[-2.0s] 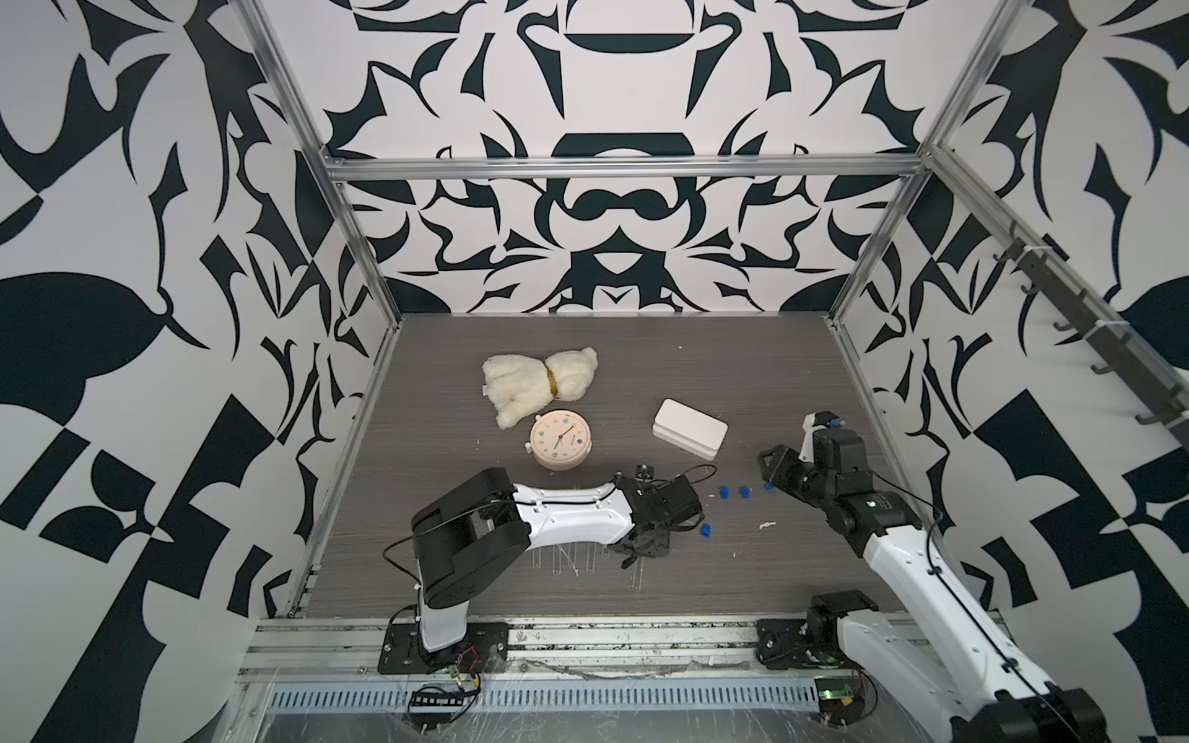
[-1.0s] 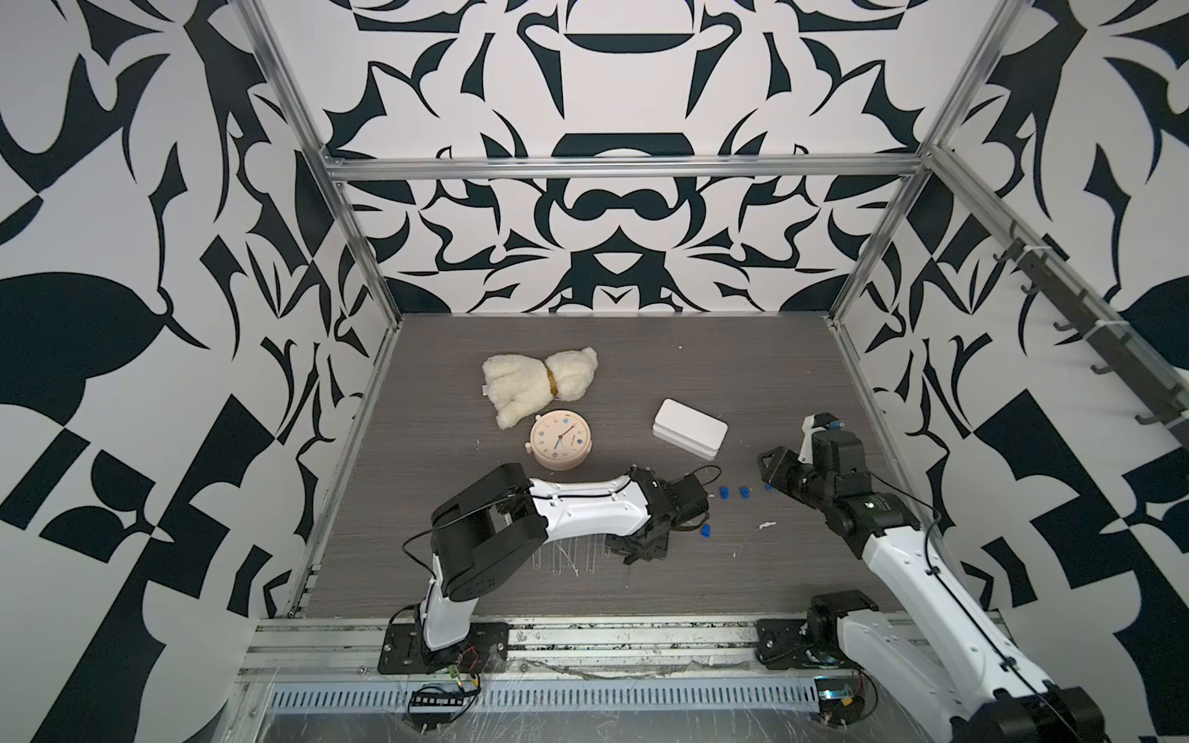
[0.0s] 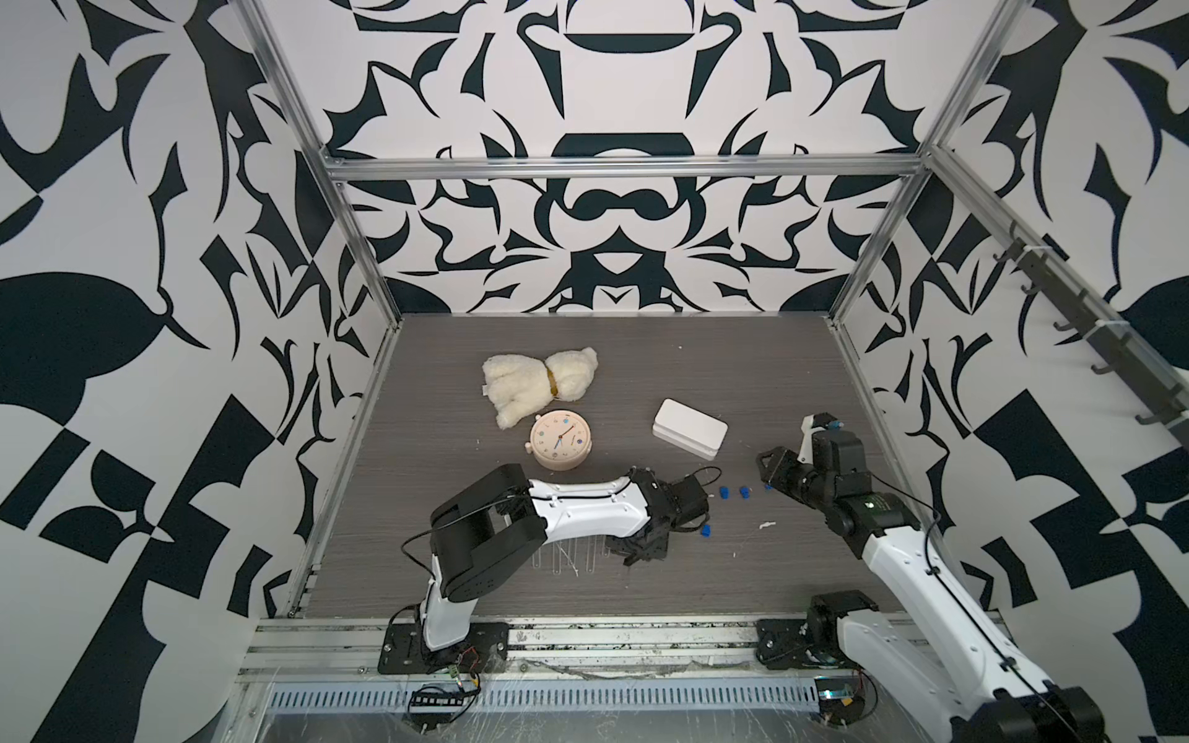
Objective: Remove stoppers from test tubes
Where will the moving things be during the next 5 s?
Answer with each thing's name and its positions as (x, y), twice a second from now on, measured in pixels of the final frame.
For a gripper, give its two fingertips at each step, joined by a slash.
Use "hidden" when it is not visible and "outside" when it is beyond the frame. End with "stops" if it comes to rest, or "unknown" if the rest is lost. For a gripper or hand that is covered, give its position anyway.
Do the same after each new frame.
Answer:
left gripper: (646, 554)/(637, 552) (660, 534)/(651, 531) (673, 515)/(664, 511) stops
right gripper: (764, 477)/(760, 457) (738, 471)/(733, 451) (713, 464)/(706, 445) (686, 468)/(679, 451) stops

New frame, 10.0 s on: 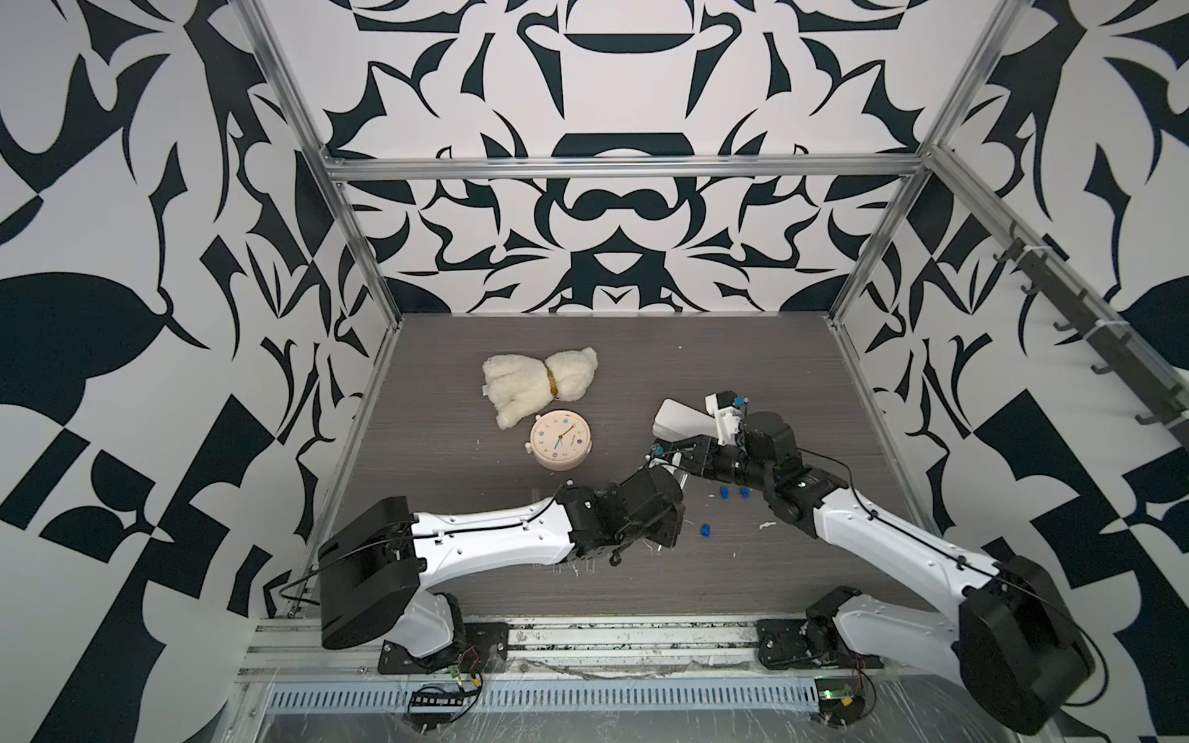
clear test tube: (672, 503) (672, 502) (668, 505) (638, 527) (624, 531) stops
small blue stopper: hidden hidden hidden hidden hidden hidden hidden (737, 466) (716, 462) (702, 459) (702, 459)
left gripper: (676, 511)/(667, 507) (676, 511)/(667, 507) (672, 513)/(663, 510) (643, 528)/(634, 526) (630, 532)/(620, 530) (633, 531)/(617, 529) (635, 522)/(613, 520) (599, 501)/(577, 500) (512, 472)/(492, 472) (442, 464)/(424, 464) (459, 454)/(442, 440)
right gripper: (682, 466)/(674, 450) (681, 451)/(674, 438) (691, 437)/(686, 428) (751, 431)/(747, 422) (758, 450)/(756, 442) (755, 455)/(753, 448) (752, 458)/(750, 448) (757, 465)/(755, 451) (770, 473)/(770, 455) (773, 474)/(775, 453) (751, 459)/(755, 435)

